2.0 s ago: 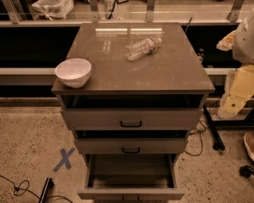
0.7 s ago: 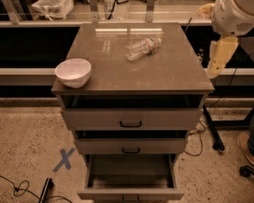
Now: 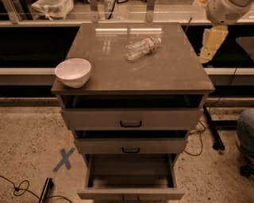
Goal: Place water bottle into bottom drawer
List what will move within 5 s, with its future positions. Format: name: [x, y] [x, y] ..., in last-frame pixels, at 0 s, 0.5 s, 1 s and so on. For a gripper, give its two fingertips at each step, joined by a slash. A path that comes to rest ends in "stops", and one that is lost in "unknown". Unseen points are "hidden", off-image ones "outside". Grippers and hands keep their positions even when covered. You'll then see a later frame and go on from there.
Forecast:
robot gripper with yellow fingers: [194, 3]/[203, 61] [191, 0]/[202, 51] [179, 0]/[197, 45] [166, 4]/[190, 46] [156, 17]/[186, 54] [148, 23]/[175, 55] [142, 31]/[163, 55] [135, 34]/[154, 60] [129, 36]/[148, 61] [130, 40]/[144, 58] [129, 44]/[140, 59]

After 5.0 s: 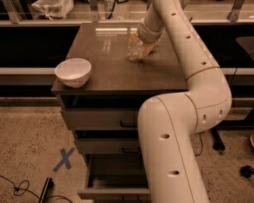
clear plastic water bottle: [143, 49] [144, 48] [146, 44] [156, 31] [177, 31] [188, 39] [187, 43] [183, 51] [176, 60] [172, 69] [171, 78]
robot gripper with yellow fingers: [129, 44]/[140, 59] [129, 45]/[141, 58] [131, 40]/[144, 54] [140, 29]/[151, 43] [160, 25]/[167, 40] [169, 31]/[175, 47] [168, 34]/[173, 50] [164, 41]/[168, 57] [156, 49]/[159, 66] [151, 58]/[153, 74] [151, 67]/[153, 84]

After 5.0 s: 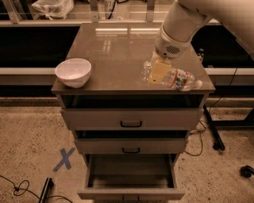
clear plastic water bottle: [171, 78] [168, 90] [163, 101] [161, 104] [160, 113] [158, 124] [158, 134] [159, 139] [159, 144] [158, 146] [158, 143]
robot gripper with yellow fingers: [151, 67]/[153, 84] [149, 79]/[152, 95] [146, 91]/[149, 107] [144, 94]/[147, 111] [143, 103]/[146, 120] [142, 114]/[146, 131] [143, 123]/[146, 141] [144, 127]/[146, 145] [146, 132]/[147, 149] [149, 134]/[147, 149] [150, 132]/[147, 146]

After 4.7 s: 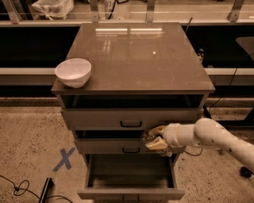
clear plastic water bottle: [157, 144] [158, 143] [156, 145] [154, 148] [154, 148] [154, 148] [154, 148] [154, 148] [155, 147] [155, 146] [158, 149]
robot gripper with yellow fingers: [149, 132]/[147, 146] [150, 132]/[148, 146] [149, 135]/[147, 149] [148, 138]/[146, 153] [148, 139]/[146, 153] [148, 139]/[146, 153] [148, 139]/[146, 153] [149, 139]/[147, 153] [149, 138]/[147, 152] [150, 137]/[148, 151] [156, 140]/[152, 154]

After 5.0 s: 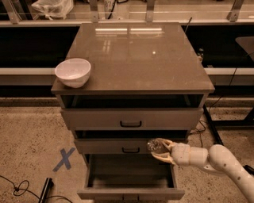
clear plastic water bottle: [158, 149] [159, 159] [157, 164] [153, 166] [151, 166] [147, 171] [145, 173] [142, 173] [141, 174] stops
robot gripper with yellow fingers: [156, 140]/[152, 154] [155, 149]/[154, 166] [152, 155]/[152, 170] [148, 157]/[147, 171] [146, 157]/[145, 171] [142, 162]/[141, 175] [139, 165]/[139, 178] [137, 166]/[136, 179] [135, 167]/[135, 179] stops

